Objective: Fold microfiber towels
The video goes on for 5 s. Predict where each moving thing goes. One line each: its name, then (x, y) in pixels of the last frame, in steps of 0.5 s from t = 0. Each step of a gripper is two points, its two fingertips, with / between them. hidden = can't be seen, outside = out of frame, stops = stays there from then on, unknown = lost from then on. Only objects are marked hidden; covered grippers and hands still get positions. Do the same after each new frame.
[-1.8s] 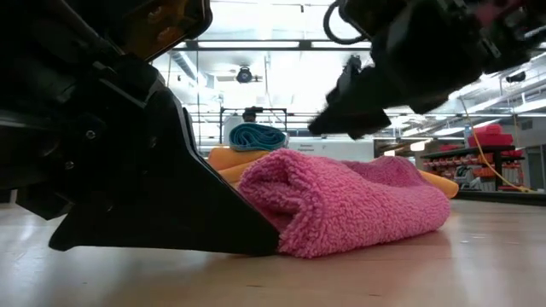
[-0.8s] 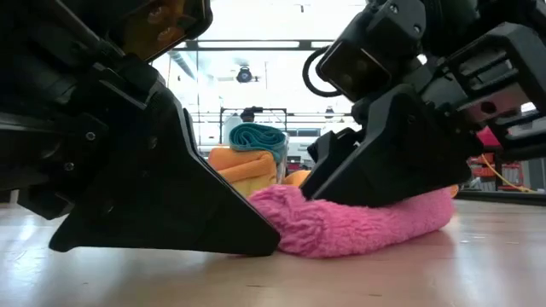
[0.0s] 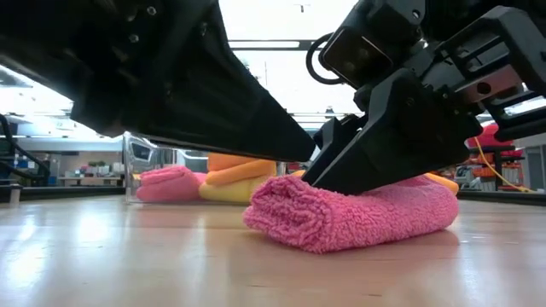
pink microfiber towel: (350, 212) (358, 215) (358, 214) (358, 213) (355, 214) (353, 214) (344, 220) (332, 221) stops
robot's left gripper: (299, 154)/(310, 152) (296, 231)/(318, 245) (296, 241)/(317, 259) (291, 249)/(309, 269) (275, 259)/(288, 283) (272, 262)/(283, 286) (265, 256)/(272, 280) (232, 273)/outside outside (245, 203)/(224, 212) (256, 173)/(231, 199)
robot's right gripper: (317, 194)/(294, 199) (318, 195)/(295, 200) (321, 139)/(295, 154) (442, 207)/(364, 185) (428, 200)/(375, 197) (411, 107)/(356, 119) (397, 199)/(333, 188) (387, 226)/(331, 213) (412, 233)/(346, 221) stops

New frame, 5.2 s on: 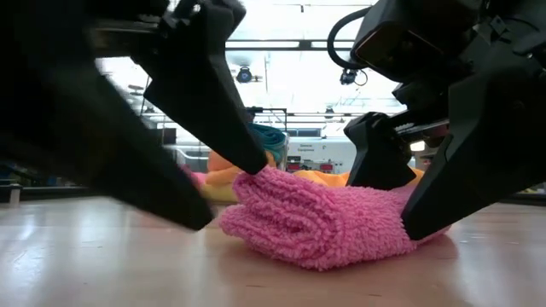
pink microfiber towel: (329, 220) (334, 220) (338, 219) (343, 218) (342, 217) (341, 216) (341, 216) (344, 217) (353, 213) (363, 185) (384, 161)
robot's left gripper: (256, 169)/(196, 226) (270, 172)/(215, 231) (289, 175)/(249, 224) (266, 216)/(210, 262) (253, 205)/(202, 256) (273, 150)/(236, 205) (289, 168)/(249, 225) (289, 198)/(251, 254) (270, 230)/(268, 233) (299, 186)/(298, 189) (322, 148)/(322, 149)
robot's right gripper: (414, 233)/(347, 221) (425, 233)/(354, 224) (418, 234)/(352, 223) (407, 233)/(356, 229) (400, 235)/(355, 231) (415, 239)/(361, 233) (416, 240)/(361, 233) (412, 236)/(359, 231) (447, 145)/(372, 146) (474, 198)/(378, 140) (421, 213)/(365, 145)

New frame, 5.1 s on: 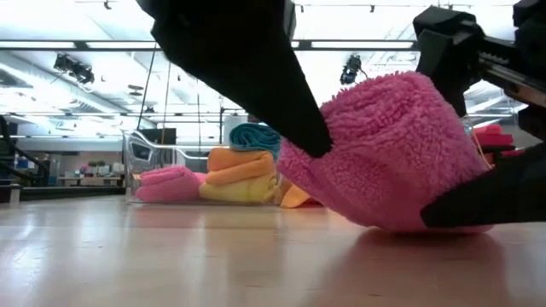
pink microfiber towel: (389, 157) (375, 157) (369, 154) (365, 128) (346, 126) (335, 111) (324, 96) (310, 84) (283, 82) (256, 80) (233, 99)
robot's left gripper: (325, 150)/(325, 150) (326, 154)/(327, 154) (322, 130)/(331, 132) (339, 58)/(385, 53) (346, 74)/(391, 80) (345, 81)/(390, 86) (255, 82)/(252, 93) (243, 132)/(238, 141) (218, 72)/(215, 71) (184, 33)/(182, 32) (175, 23)/(174, 22)
robot's right gripper: (420, 213)/(364, 144) (386, 200)/(360, 155) (366, 193)/(359, 181) (361, 148)/(358, 144) (341, 133)/(340, 131) (343, 134)/(342, 132) (373, 97)/(371, 94) (299, 89)/(298, 86) (261, 71)/(259, 68) (251, 75)/(250, 71) (224, 91)/(222, 87)

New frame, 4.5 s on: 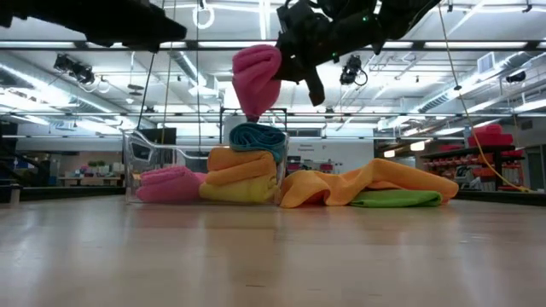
pink microfiber towel: (256, 80) (233, 99) (210, 117) (191, 131) (187, 121) (175, 109) (188, 130) (199, 113) (214, 99) (216, 105) (218, 107)
robot's left gripper: (184, 33)/(182, 32) (175, 23)/(174, 22) (153, 22)/(153, 22) (143, 27)/(142, 26) (141, 51)/(139, 50) (128, 28)/(126, 27) (145, 63)/(145, 61) (166, 75)/(170, 77) (197, 62)/(208, 73) (220, 67)/(232, 86) (213, 80)/(219, 98)
robot's right gripper: (251, 75)/(250, 71) (224, 91)/(222, 87) (179, 119)/(178, 115) (190, 133)/(189, 130) (182, 116)/(181, 113) (171, 97)/(171, 93) (179, 119)/(178, 116) (196, 106)/(196, 104) (212, 96)/(213, 96) (213, 103)/(214, 103) (217, 106)/(218, 106)

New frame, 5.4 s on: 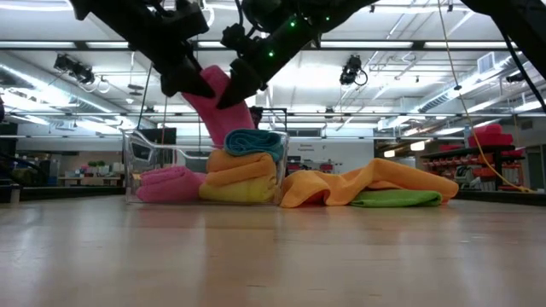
pink microfiber towel: (218, 107) (215, 107) (210, 114) (205, 121) (204, 124) (183, 150) (178, 154) (173, 160) (170, 166) stops
robot's left gripper: (210, 82)/(215, 96) (211, 92)/(211, 94) (201, 91)/(201, 91) (207, 105)/(206, 106) (206, 115)/(205, 116) (184, 149)/(183, 150) (185, 153)/(176, 158) (195, 137)/(190, 138) (189, 171)/(183, 173) (206, 123)/(202, 120) (210, 120)/(207, 117)
robot's right gripper: (217, 107)/(218, 106) (213, 104)/(214, 103) (238, 91)/(238, 88) (282, 94)/(279, 95) (299, 88)/(296, 91) (297, 77)/(291, 82) (297, 78)/(292, 83) (298, 79)/(293, 84) (297, 78)/(292, 82) (314, 116)/(307, 118) (336, 157)/(325, 156)

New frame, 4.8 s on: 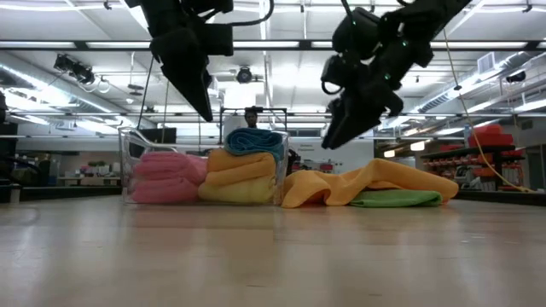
orange microfiber towel: (369, 182) (369, 183) (369, 185) (370, 184) (355, 165) (331, 136) (318, 125) (313, 121) (305, 123) (288, 126) (283, 129)
robot's left gripper: (211, 121)/(208, 118) (210, 119)/(207, 116) (213, 109)/(209, 105) (204, 108)/(199, 103) (228, 63)/(219, 49) (248, 35)/(241, 16) (249, 30)/(245, 23) (249, 8)/(248, 8) outside outside outside
robot's right gripper: (331, 148)/(323, 148) (323, 168)/(313, 162) (321, 208)/(316, 202) (327, 195)/(327, 194) (313, 78)/(312, 78) (276, 19)/(276, 19) outside (272, 16)/(272, 17) (298, 68)/(299, 71) (383, 141)/(384, 135) (408, 175)/(406, 168)

